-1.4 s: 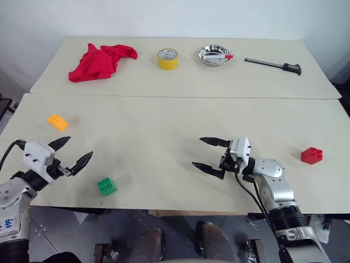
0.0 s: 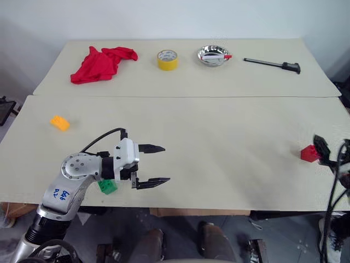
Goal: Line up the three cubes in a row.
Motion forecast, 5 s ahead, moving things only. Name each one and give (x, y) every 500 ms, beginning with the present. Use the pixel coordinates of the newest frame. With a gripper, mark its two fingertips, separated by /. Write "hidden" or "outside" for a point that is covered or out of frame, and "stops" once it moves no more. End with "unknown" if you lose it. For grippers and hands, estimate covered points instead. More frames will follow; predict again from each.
red toy brick: (311, 153) (275, 157) (226, 157) (205, 157) (206, 158) (206, 159) (206, 159) (205, 158) (203, 158) (203, 158) (207, 159)
green toy brick: (107, 185) (108, 186) (105, 187) (104, 188) (105, 187) (106, 187) (103, 181) (164, 155) (167, 157) (171, 158) (174, 158)
yellow toy brick: (60, 123) (59, 122) (56, 123) (54, 124) (56, 123) (56, 122) (57, 122) (55, 123) (51, 125) (52, 125) (58, 121)
left gripper: (166, 150)/(171, 179) (161, 149)/(166, 177) (155, 148)/(161, 176) (138, 154)/(146, 181) (105, 172)/(118, 195) (89, 181)/(105, 202) (100, 177)/(114, 185) (166, 150)/(171, 163) (154, 144)/(159, 164) (78, 139)/(99, 152) (31, 156)/(58, 148)
right gripper: (316, 135)/(314, 142) (268, 142)/(266, 150) (219, 149)/(218, 160) (199, 153)/(200, 169) (203, 155)/(208, 181) (204, 162)/(213, 197) (207, 167)/(217, 204) (231, 156)/(230, 188) (222, 151)/(219, 183) (205, 137)/(201, 170) (194, 130)/(190, 164)

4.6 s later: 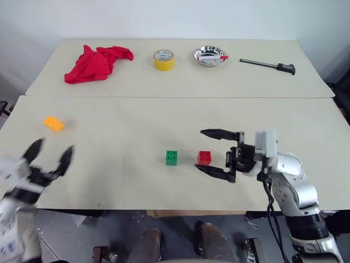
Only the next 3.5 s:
yellow toy brick: (54, 124) (60, 121) (60, 121) (60, 120) (106, 111) (149, 156) (143, 154) (142, 154)
left gripper: (44, 138)/(73, 146) (27, 161)/(54, 148) (48, 117)/(62, 113) (52, 116)/(62, 114) (98, 108)/(110, 115) (149, 148)/(150, 161) (143, 145)/(142, 161) (111, 133)/(115, 152)
right gripper: (200, 131)/(194, 165) (193, 130)/(189, 164) (190, 132)/(188, 166) (193, 133)/(190, 166) (223, 138)/(217, 167) (240, 155)/(235, 185) (238, 152)/(232, 182) (234, 141)/(232, 172)

